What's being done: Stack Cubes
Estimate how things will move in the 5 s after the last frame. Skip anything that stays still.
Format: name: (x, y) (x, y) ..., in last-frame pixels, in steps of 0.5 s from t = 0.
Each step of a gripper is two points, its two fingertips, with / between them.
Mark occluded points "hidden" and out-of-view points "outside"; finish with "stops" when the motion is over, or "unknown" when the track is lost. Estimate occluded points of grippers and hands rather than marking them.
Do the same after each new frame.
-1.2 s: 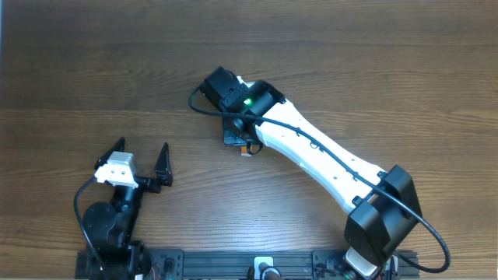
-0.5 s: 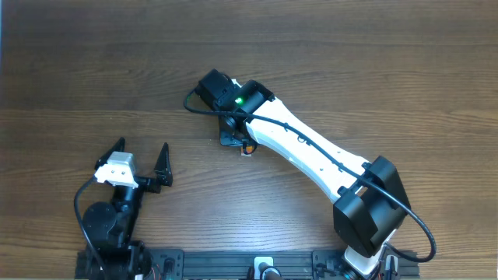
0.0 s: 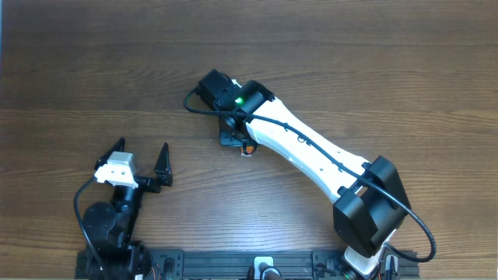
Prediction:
robot's right gripper: (241, 136)/(247, 136) (241, 137)/(247, 137) (235, 138)/(252, 137) (225, 139)/(263, 136) (237, 62)/(279, 58) (340, 48)/(387, 51) (352, 108)/(399, 112) (347, 141)/(390, 144) (343, 143)/(385, 145) (337, 144)/(380, 142) (336, 144)/(379, 142)

